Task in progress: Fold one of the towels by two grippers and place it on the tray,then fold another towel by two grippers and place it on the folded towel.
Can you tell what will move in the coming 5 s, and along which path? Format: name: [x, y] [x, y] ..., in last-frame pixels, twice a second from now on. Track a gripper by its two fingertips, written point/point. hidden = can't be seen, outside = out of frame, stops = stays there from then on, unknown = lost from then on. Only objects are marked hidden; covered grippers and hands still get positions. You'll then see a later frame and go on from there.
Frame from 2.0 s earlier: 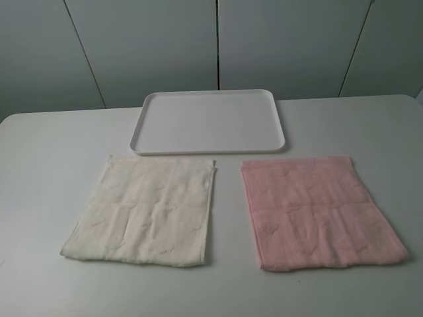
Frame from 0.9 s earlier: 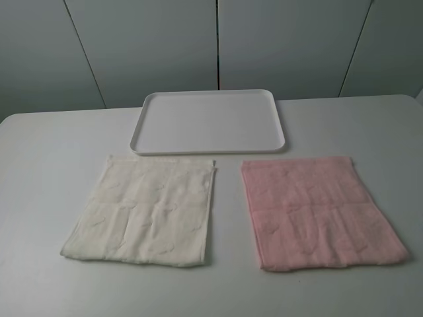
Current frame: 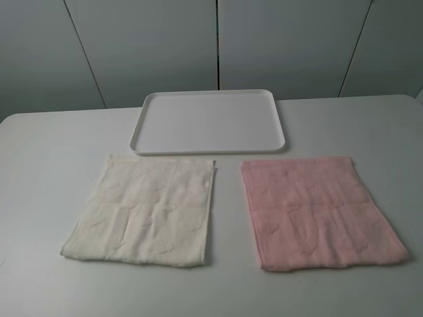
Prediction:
left gripper: outside outside outside [92, 58]/[94, 54] [127, 94]/[130, 84] [171, 139]/[175, 121] [215, 184]/[221, 158] [212, 188]/[217, 165] [209, 192]/[214, 172] [206, 196]/[210, 178] [206, 196]/[210, 178]
right gripper: outside outside outside [366, 100]/[368, 106] [365, 119]/[372, 139] [363, 143]/[376, 181] [361, 168]/[380, 222] [377, 193]/[394, 236] [392, 218]/[408, 250] [408, 243]/[422, 264] [412, 258]/[422, 300]

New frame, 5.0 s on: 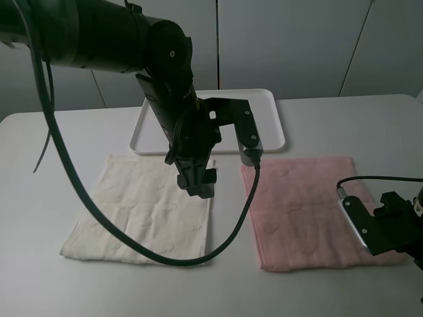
left gripper: [206, 196]/[210, 178] [206, 196]/[210, 178] [206, 196]/[210, 178] [205, 196]/[210, 178] [212, 213]/[220, 194] [231, 253]/[245, 235] [263, 295]/[268, 269] [281, 315]/[278, 279] [284, 315]/[278, 277] [286, 311]/[278, 274] [287, 310]/[278, 273]
right gripper: [412, 258]/[422, 300] [411, 247]/[418, 285] [412, 246]/[414, 285] [413, 248]/[414, 288] [414, 252]/[419, 293] [415, 252]/[420, 292] [415, 252]/[421, 292] [415, 252]/[421, 292] [415, 252]/[421, 292] [415, 252]/[421, 292] [404, 248]/[407, 271]

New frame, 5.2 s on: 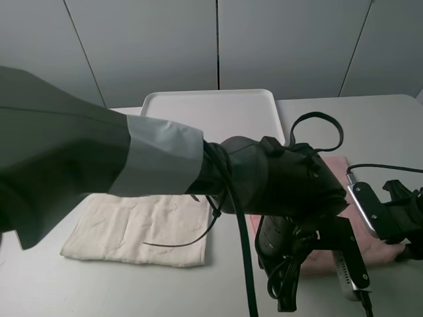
pink towel: [317, 216] [317, 215] [316, 215] [318, 201] [316, 184] [315, 171] [314, 171] [312, 171] [311, 173] stops
left gripper: [287, 310]/[278, 273] [286, 311]/[278, 273] [287, 311]/[278, 273] [288, 260]/[277, 232] [291, 216]/[275, 190] [284, 176]/[268, 159] [278, 171]/[264, 157] [273, 160]/[260, 151] [252, 159]/[256, 158] [227, 162]/[253, 168] [217, 171]/[252, 179]
right gripper: [398, 246]/[398, 258] [404, 241]/[405, 268] [393, 243]/[394, 250] [393, 226]/[393, 236] [387, 193]/[393, 215] [380, 168]/[377, 186] [366, 159]/[358, 172] [353, 149]/[347, 162] [345, 152]/[358, 159] [338, 159]/[375, 159] [333, 168]/[380, 164]

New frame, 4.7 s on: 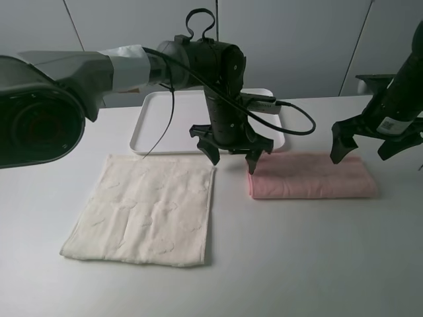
left gripper: [215, 164]/[251, 173] [217, 176]/[253, 184] [217, 176]/[253, 185] [217, 176]/[253, 185] [217, 176]/[252, 185] stops
right gripper: [335, 162]/[383, 158] [332, 172]/[378, 169] [339, 175]/[384, 170] [340, 183]/[385, 175] [345, 181]/[385, 175] [349, 178]/[385, 175] [347, 179]/[381, 177] [346, 179]/[373, 178] [346, 180]/[357, 175] [346, 180]/[355, 174] [346, 177]/[352, 173]

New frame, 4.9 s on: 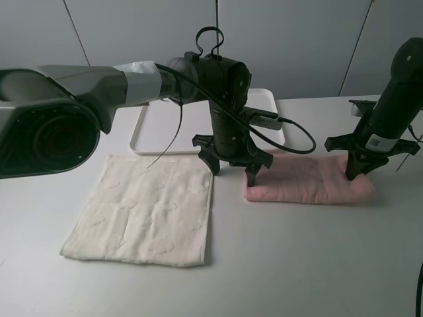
pink towel: [309, 179] [298, 175] [281, 171] [274, 172] [272, 173] [270, 173] [269, 174] [269, 174] [269, 174] [269, 174] [261, 174]
left gripper: [216, 174]/[250, 186] [213, 174]/[248, 185] [210, 172]/[244, 183] [210, 170]/[244, 180] [207, 159]/[242, 168] [205, 148]/[240, 155] [202, 138]/[237, 144] [198, 133]/[232, 138] [195, 127]/[228, 133] stops
right gripper: [350, 180]/[356, 175] [324, 161]/[330, 160] [299, 147]/[306, 148] [282, 152]/[290, 154] [278, 154]/[285, 157] [274, 156]/[281, 160] [272, 157]/[279, 162] [280, 151]/[293, 161] [288, 145]/[306, 159] [283, 158]/[304, 176] [267, 168]/[286, 181]

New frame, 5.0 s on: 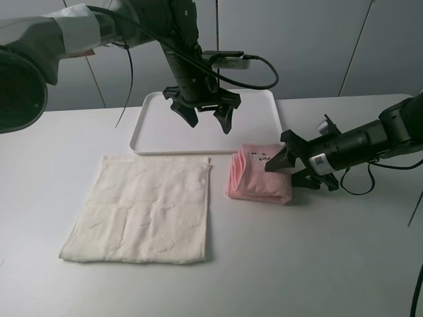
pink towel: [260, 174] [259, 176] [249, 127] [223, 109] [198, 91] [200, 108] [203, 117] stops
left gripper: [194, 127]/[226, 133] [199, 127]/[231, 133] [176, 75]/[210, 74] [150, 75]/[182, 73] [124, 74]/[155, 72] [119, 75]/[149, 73] [119, 76]/[150, 74] [105, 82]/[134, 83] [86, 127]/[100, 125] [59, 201]/[63, 196] [13, 263]/[46, 254]
right gripper: [266, 168]/[284, 181] [271, 176]/[279, 180] [260, 120]/[268, 124] [234, 102]/[242, 106] [208, 84]/[215, 89] [209, 105]/[216, 108] [210, 97]/[234, 105] [233, 85]/[268, 86] [264, 98]/[280, 99] [242, 182]/[248, 187] [205, 263]/[224, 270]

